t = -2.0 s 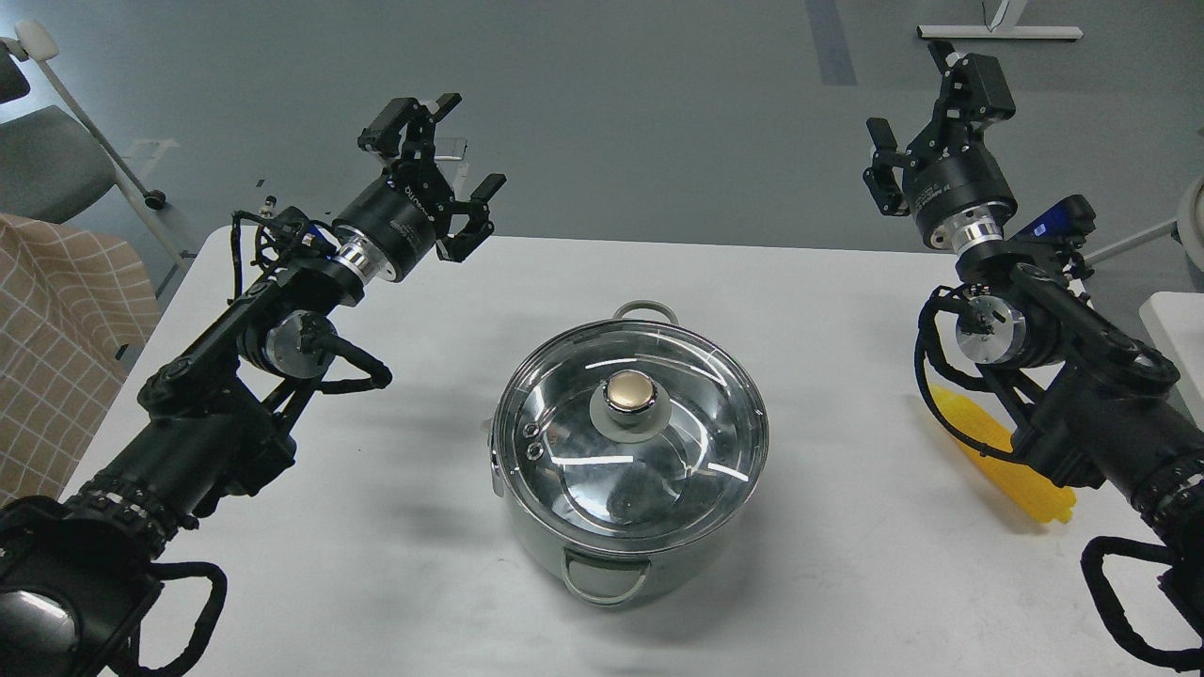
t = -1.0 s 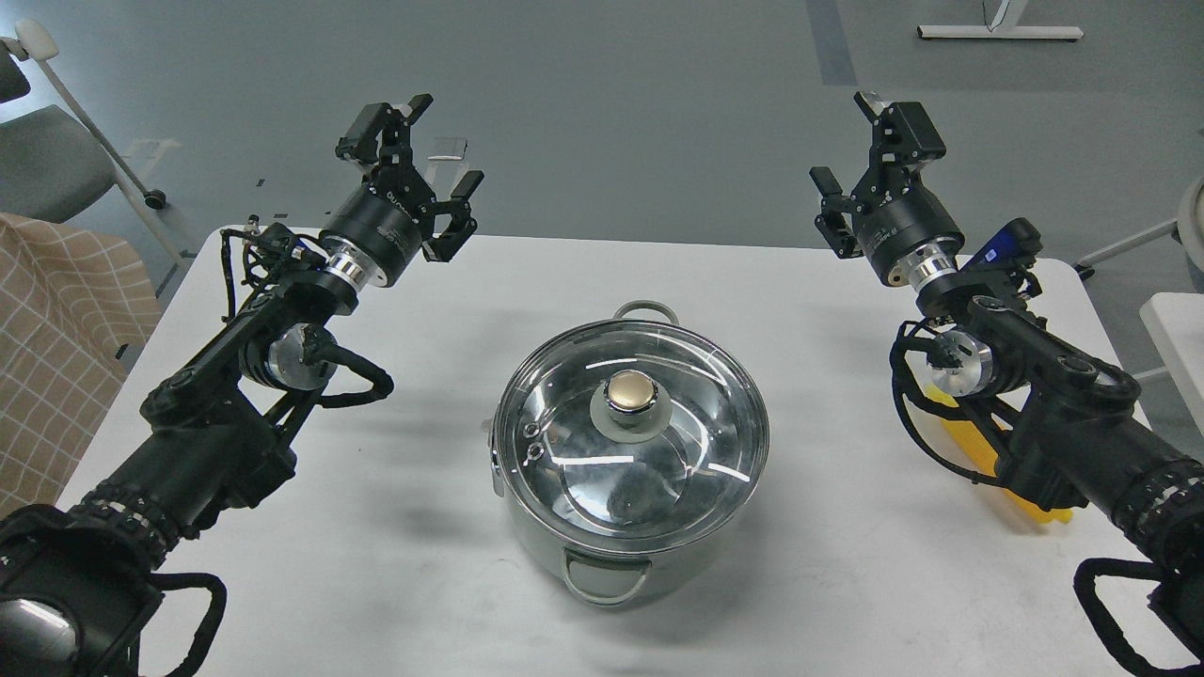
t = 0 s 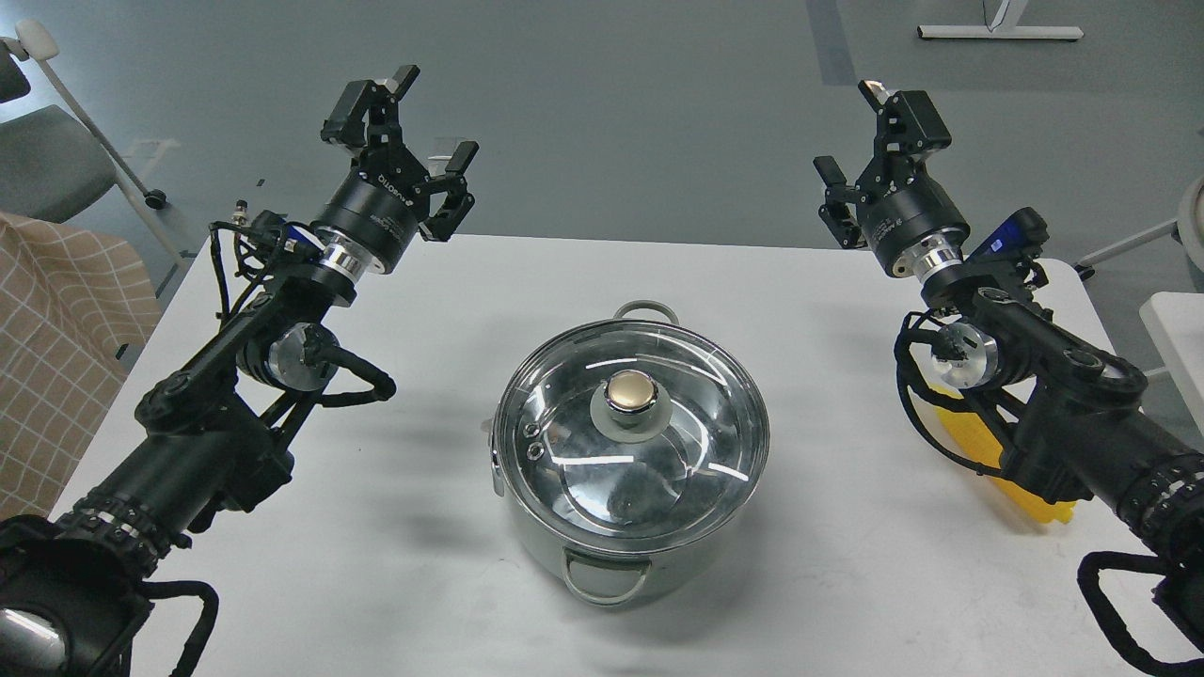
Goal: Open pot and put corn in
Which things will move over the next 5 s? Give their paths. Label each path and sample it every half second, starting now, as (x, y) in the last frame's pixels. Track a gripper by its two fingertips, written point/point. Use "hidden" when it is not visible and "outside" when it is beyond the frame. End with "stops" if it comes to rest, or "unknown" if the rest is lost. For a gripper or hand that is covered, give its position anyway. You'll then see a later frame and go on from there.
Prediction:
glass pot lid with brass knob: (630, 433) (630, 433) (630, 433) (630, 433) (630, 433) (630, 433) (630, 433) (630, 433) (630, 425) (479, 276) (307, 297)
robot's left gripper: (410, 71)/(468, 140) (532, 11)/(532, 65) (648, 335)/(611, 244) (659, 408)/(627, 325) (661, 421)/(627, 346) (664, 413)/(635, 358) (660, 415)/(630, 360) (657, 419)/(630, 370) (646, 380)/(646, 379) (494, 240)/(494, 238) (308, 265)/(306, 263)
robot's right gripper: (866, 91)/(823, 161) (917, 68)/(871, 140) (950, 83)/(902, 155) (958, 91)/(910, 162) (956, 95)/(908, 165) (955, 96)/(908, 166) (955, 100)/(908, 170) (956, 98)/(908, 169) (955, 99)/(908, 169) (969, 95)/(921, 165) (968, 103)/(921, 173)

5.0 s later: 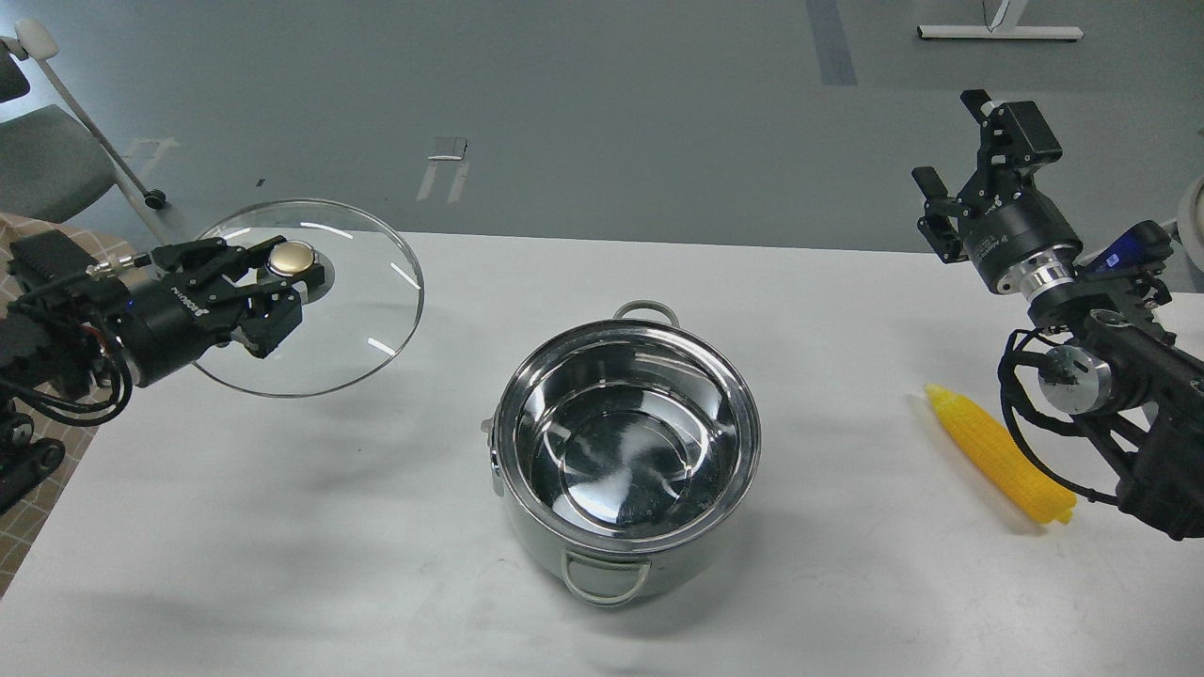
glass pot lid with brass knob: (303, 297) (314, 344) (301, 374) (296, 388) stops
yellow corn cob: (1003, 455) (1003, 455) (1003, 455) (1003, 455) (1003, 455) (1003, 455) (1003, 455) (1003, 455) (999, 457) (1008, 286) (749, 218)
robot's left gripper: (308, 267)/(306, 266) (314, 310)/(310, 309) (303, 338)/(292, 335) (309, 356)/(263, 347) (303, 318)/(249, 314) (241, 28)/(261, 93) outside/(351, 59) outside/(365, 74) outside/(368, 74) stops
robot's right gripper: (968, 103)/(920, 173) (963, 121)/(917, 189) (967, 120)/(921, 188) (969, 120)/(922, 188) (975, 117)/(927, 186) (983, 130)/(982, 188) (1045, 392)/(1111, 371) (997, 457)/(1054, 432) (983, 468)/(983, 468) (992, 300)/(992, 300) (738, 243)/(738, 242)

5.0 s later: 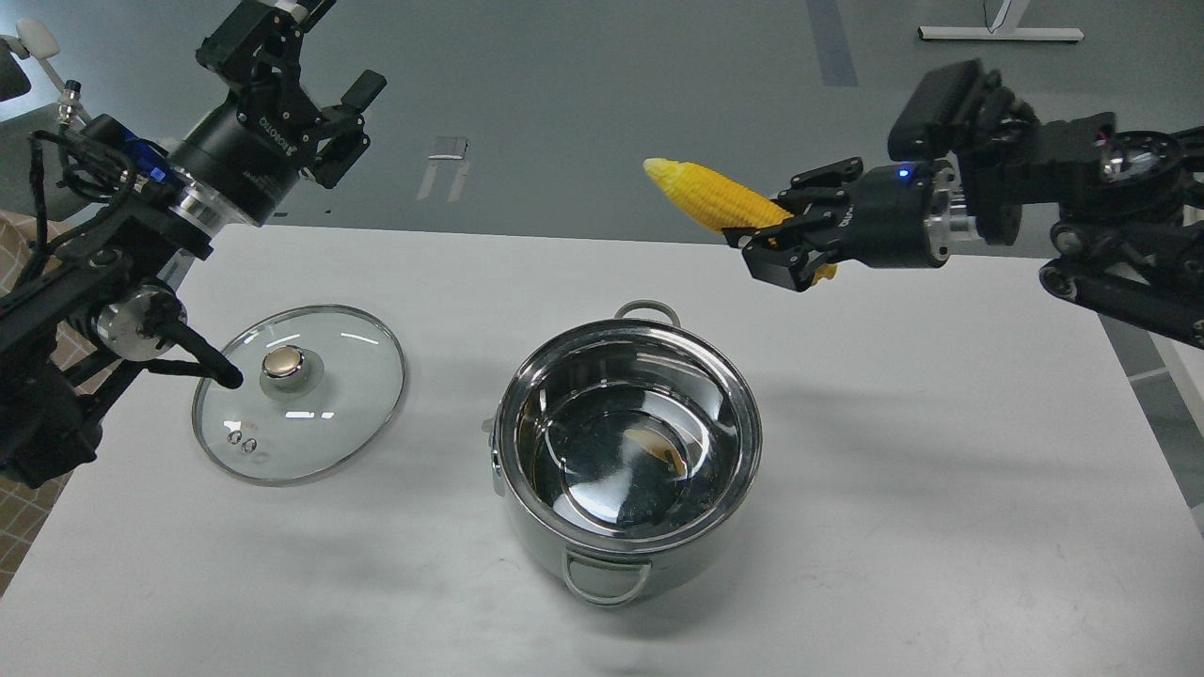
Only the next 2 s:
yellow corn cob: (743, 216) (653, 340) (630, 403) (631, 434) (633, 461)
robot's right gripper: (731, 246)/(732, 245) (633, 394)/(636, 386) (640, 435)/(652, 401) (648, 456)/(669, 391) (605, 176)/(660, 158)

